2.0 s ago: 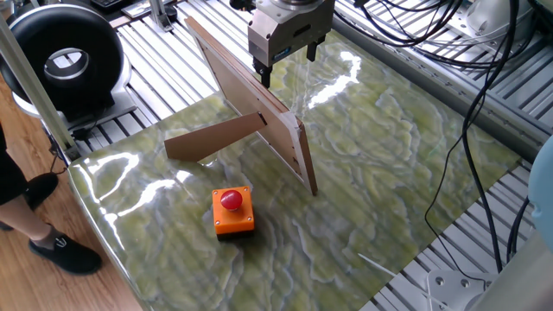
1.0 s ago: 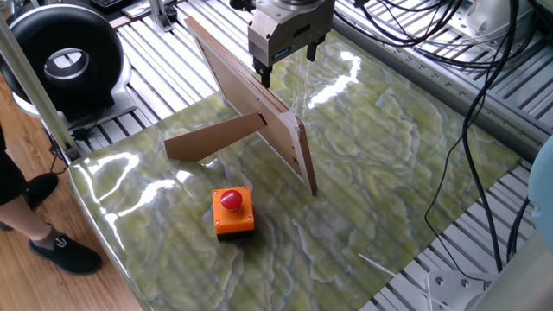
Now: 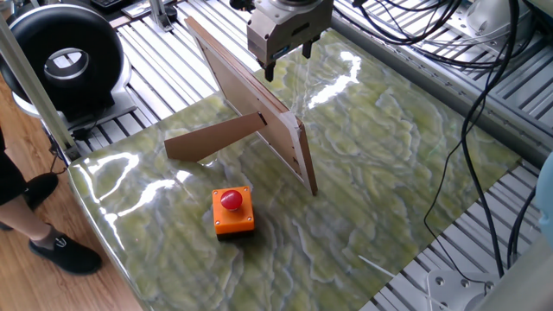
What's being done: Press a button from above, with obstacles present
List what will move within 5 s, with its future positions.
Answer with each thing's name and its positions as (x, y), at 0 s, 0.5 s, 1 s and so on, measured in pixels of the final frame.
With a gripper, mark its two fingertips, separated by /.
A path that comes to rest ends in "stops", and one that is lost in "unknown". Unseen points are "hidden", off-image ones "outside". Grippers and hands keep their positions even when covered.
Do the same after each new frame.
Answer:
gripper: (283, 70)/(286, 68) (283, 69)/(285, 68) (286, 67)/(288, 65) (282, 69)/(285, 67) (279, 71)/(282, 70) (279, 72)/(282, 71) (282, 70)/(285, 68) (283, 69)/(286, 68) (288, 60)/(291, 58) (287, 60)/(290, 58) (278, 79)/(281, 77)

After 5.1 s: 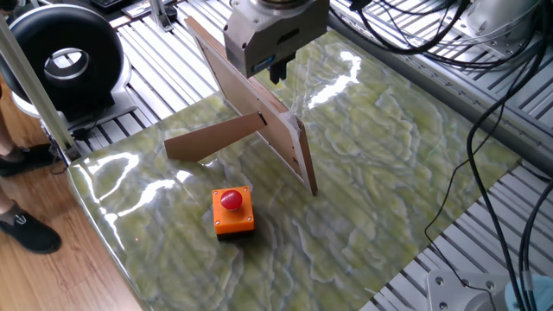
gripper: (277, 80)/(280, 78) (280, 86)/(284, 84) (291, 84)/(293, 81) (278, 94)/(281, 92) (250, 110)/(253, 108) (253, 113)/(256, 111) (255, 109)/(258, 107) (252, 109)/(255, 106) (252, 111)/(255, 109) (216, 113)/(219, 110) (194, 152)/(197, 149)

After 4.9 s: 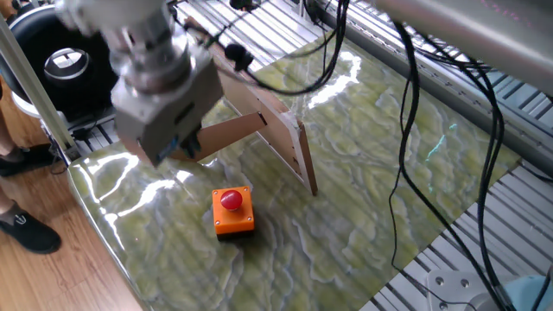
gripper: (194, 151)/(197, 148) (202, 168)/(204, 164) (203, 172)/(205, 169) (201, 173)/(204, 170) (211, 163)/(213, 159) (214, 155)/(213, 152) (215, 156)/(213, 153) (213, 184)/(212, 180) (214, 195)/(212, 192) (214, 187)/(211, 184) (220, 186)/(217, 184)

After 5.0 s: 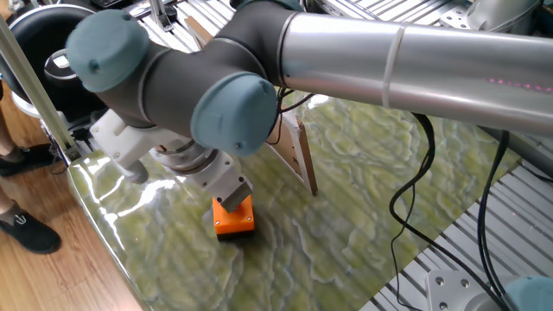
gripper: (220, 186)/(217, 184) (222, 188)/(220, 186) (223, 192)/(221, 189) (227, 194)/(225, 192) (229, 198)/(226, 195) (229, 199)/(226, 197) (228, 200)/(226, 197) (227, 202)/(225, 200) (225, 205)/(222, 203) (213, 208)/(211, 204) (188, 184)/(188, 180)

